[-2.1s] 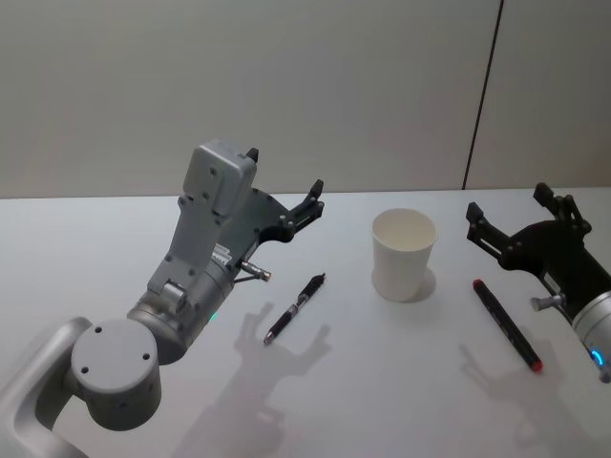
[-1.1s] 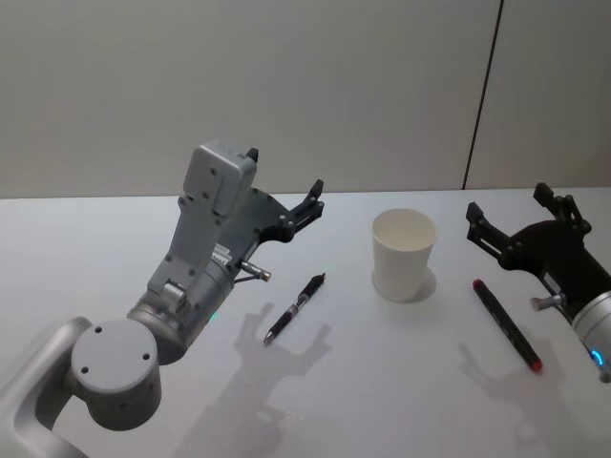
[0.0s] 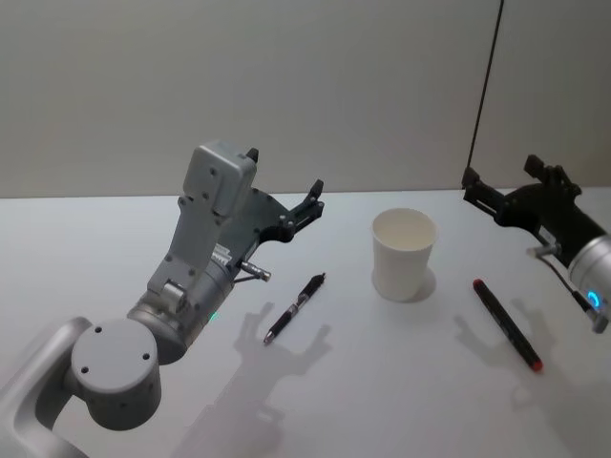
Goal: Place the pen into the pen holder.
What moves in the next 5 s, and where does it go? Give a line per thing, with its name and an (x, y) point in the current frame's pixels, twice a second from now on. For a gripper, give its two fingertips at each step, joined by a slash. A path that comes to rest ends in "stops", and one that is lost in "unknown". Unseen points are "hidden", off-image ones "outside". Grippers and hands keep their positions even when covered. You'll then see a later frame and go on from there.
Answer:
robot's right gripper: (465, 175)/(525, 162) (458, 187)/(514, 174) (444, 220)/(496, 204) (454, 244)/(505, 228) (474, 261)/(525, 249) (479, 280)/(530, 270) (467, 286)/(518, 275) (460, 286)/(510, 273) (460, 290)/(510, 278) (463, 295)/(505, 285) (474, 297)/(492, 293)

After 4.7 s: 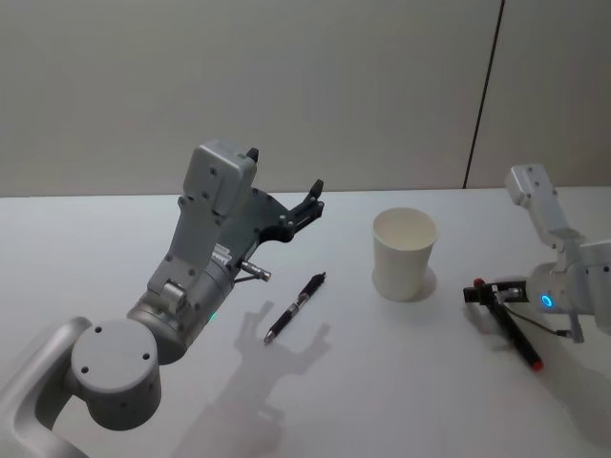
black marker with red ends: (507, 325) (503, 326) (498, 298) (494, 269) (489, 240) (467, 210) (445, 180) (424, 150) (412, 152) (409, 162) (409, 173)
robot's right gripper: (467, 296)/(500, 288) (477, 298)/(488, 296) (476, 291)/(485, 290) (471, 254)/(481, 252) (466, 206)/(476, 204) (457, 163)/(466, 160) (435, 130)/(445, 125) (406, 120)/(416, 114) (398, 122)/(407, 117) (397, 133)/(406, 128) (397, 142)/(406, 138)

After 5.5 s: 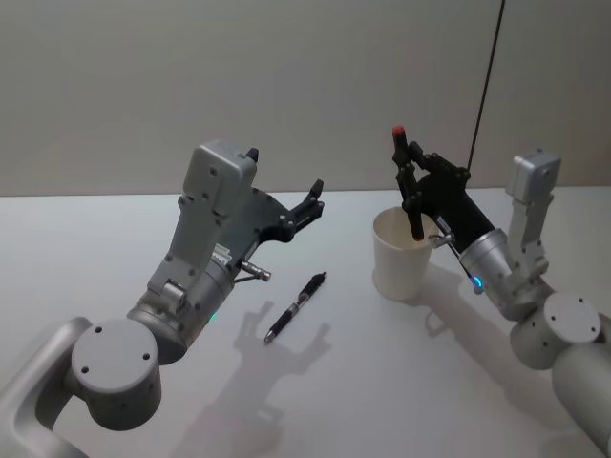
black marker with red ends: (409, 183) (402, 219) (396, 240) stops
robot's left gripper: (253, 161)/(315, 192) (253, 161)/(315, 192) (253, 161)/(315, 192) (253, 161)/(315, 192) (253, 161)/(315, 192) (253, 161)/(315, 192) (253, 161)/(315, 192) (253, 161)/(315, 192) (253, 164)/(314, 194) (249, 185)/(309, 212) (242, 224)/(298, 247)
robot's right gripper: (399, 154)/(408, 150) (390, 163)/(413, 154) (382, 165)/(426, 147) (395, 146)/(444, 129) (424, 146)/(473, 130) (464, 169)/(514, 155) (489, 197)/(539, 183) (505, 224)/(555, 209) (510, 232)/(560, 218) stops

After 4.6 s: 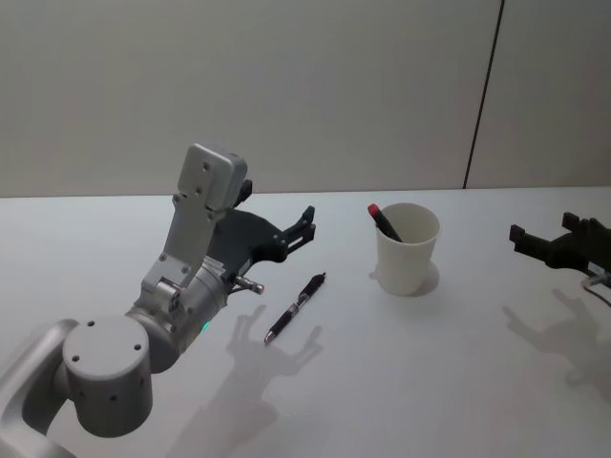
black and silver ballpoint pen: (295, 308) (295, 308) (295, 308) (295, 308) (295, 308) (295, 308) (295, 308) (295, 308) (296, 309) (295, 306) (287, 283)
robot's left gripper: (248, 194)/(307, 220) (241, 232)/(297, 255) (242, 265)/(294, 288) (249, 283)/(298, 307) (253, 292)/(300, 315) (256, 297)/(302, 322) (261, 301)/(306, 329) (268, 308)/(302, 330) (277, 323)/(290, 331) (278, 327)/(285, 331) (268, 306)/(274, 310)

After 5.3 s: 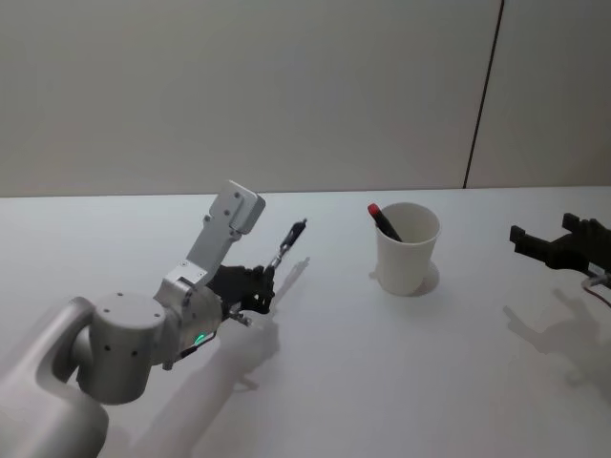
black and silver ballpoint pen: (280, 256) (271, 226) (312, 219) (352, 212) (391, 208) (425, 218) (459, 229) (475, 233) (478, 233) stops
robot's left gripper: (259, 280)/(266, 284) (249, 255)/(256, 259) (263, 242)/(271, 247) (312, 236)/(319, 241) (360, 240)/(367, 246) (402, 248)/(408, 255) (429, 258)/(435, 266) (438, 262)/(444, 270) stops
robot's right gripper: (511, 236)/(562, 221) (511, 236)/(562, 221) (511, 235)/(562, 221) (511, 236)/(562, 221) (511, 236)/(562, 221) (511, 236)/(562, 221) (511, 236)/(562, 221) (511, 235)/(561, 221) (514, 230)/(561, 216) (527, 233)/(567, 219) (535, 240)/(567, 228)

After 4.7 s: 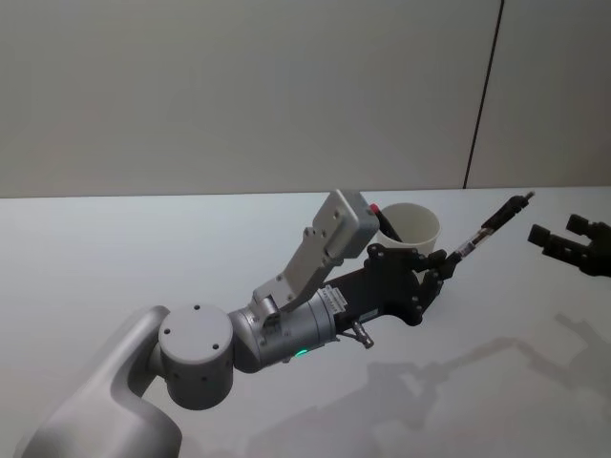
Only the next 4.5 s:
robot's right gripper: (531, 236)/(569, 223) (537, 244)/(566, 232) (542, 249)/(564, 239) (539, 235)/(559, 229) (520, 227)/(543, 229) (507, 228)/(528, 236) (509, 218)/(526, 231) (505, 211)/(522, 226) (499, 213)/(513, 225) (510, 210)/(515, 215)

